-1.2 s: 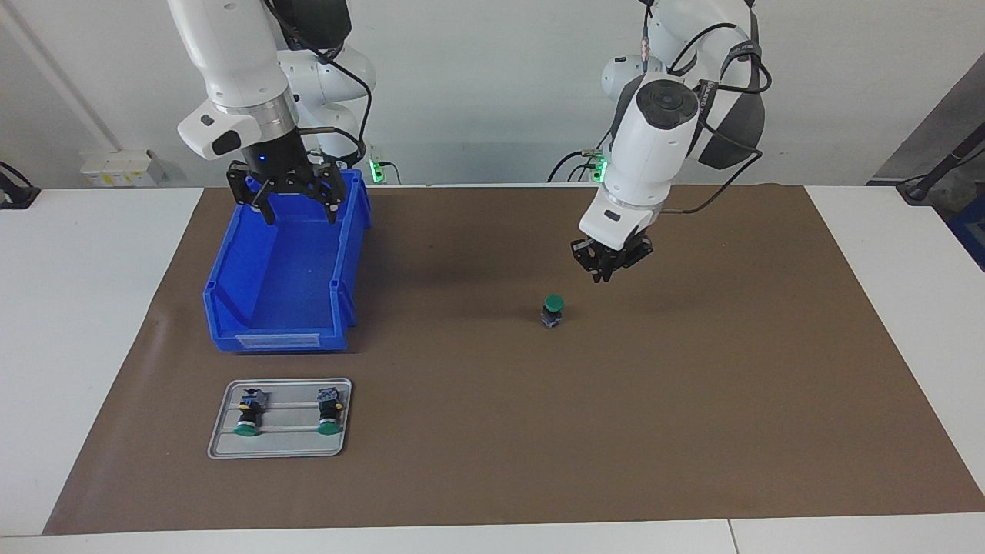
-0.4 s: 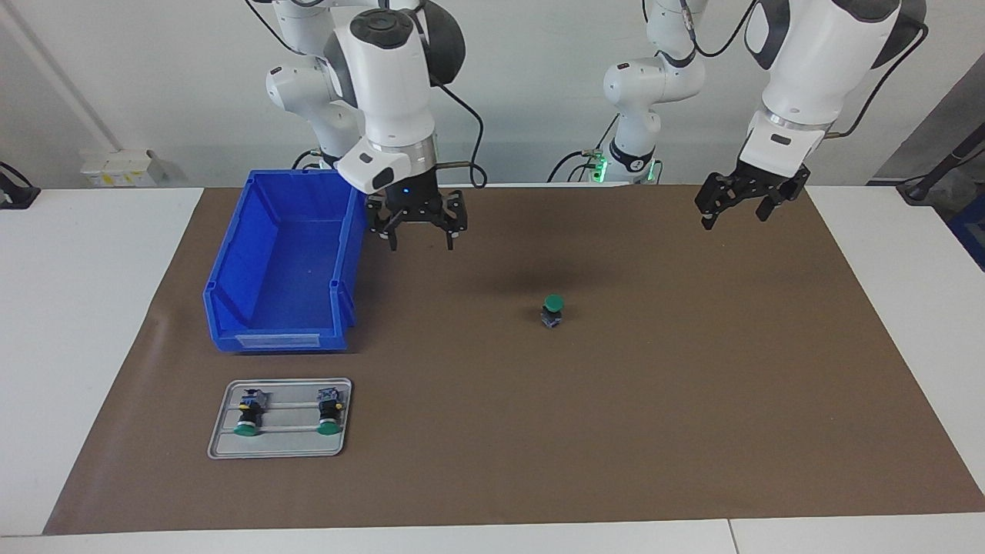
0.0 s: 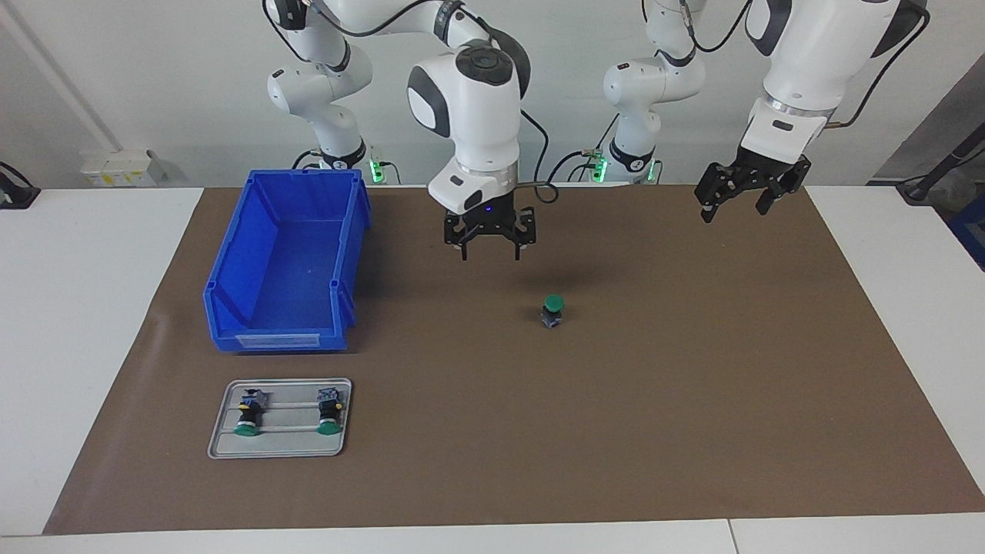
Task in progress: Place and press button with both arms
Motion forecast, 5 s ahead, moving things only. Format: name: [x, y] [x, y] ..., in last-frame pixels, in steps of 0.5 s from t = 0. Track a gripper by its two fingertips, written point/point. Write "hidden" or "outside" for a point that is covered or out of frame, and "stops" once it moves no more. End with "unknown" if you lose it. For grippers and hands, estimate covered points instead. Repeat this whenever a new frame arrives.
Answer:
green-capped push button: [552, 311] [552, 311] [552, 311] [552, 311] [550, 310] [547, 309] [544, 308] [464, 297] [378, 285] [300, 275] [287, 282]
robot's right gripper: [467, 257]/[515, 257] [509, 280]/[554, 282] [531, 302]/[572, 305] [538, 309]/[576, 310] [541, 307]/[573, 307] [543, 308]/[566, 309] [539, 305]/[559, 306] [462, 294]/[484, 295] [349, 272]/[370, 272] [291, 269]/[309, 270] [275, 280]/[292, 281]

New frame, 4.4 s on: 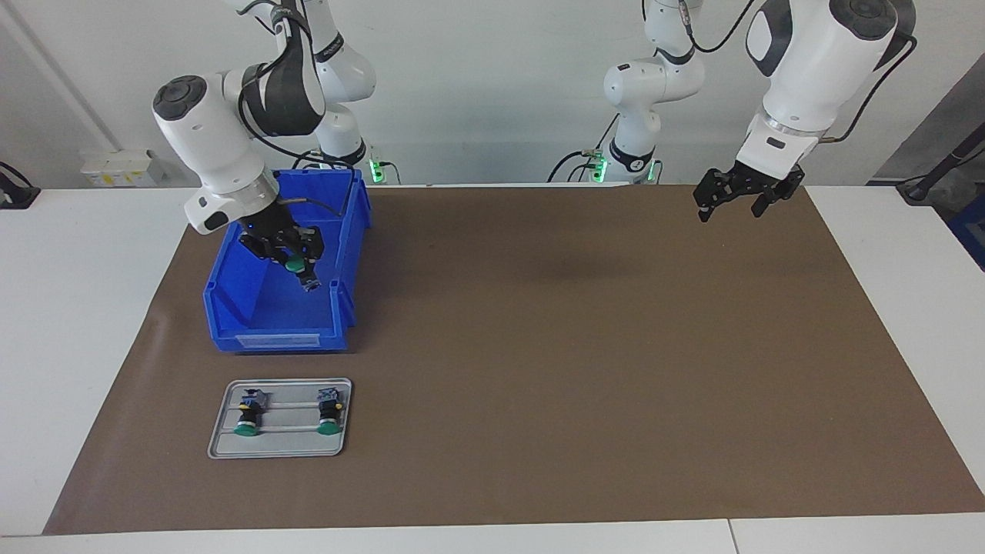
green-capped push button: [302, 274] [288, 281] [281, 288] [285, 294] stops
robot's right gripper: [293, 269]/[312, 269] [275, 279]/[292, 281] [272, 287]/[289, 289] [279, 289]/[295, 292] [275, 287]/[298, 293] [240, 260]/[281, 270] [215, 236]/[263, 245] [193, 201]/[247, 208] [199, 171]/[256, 176] [208, 174]/[264, 178] [219, 195]/[276, 198]

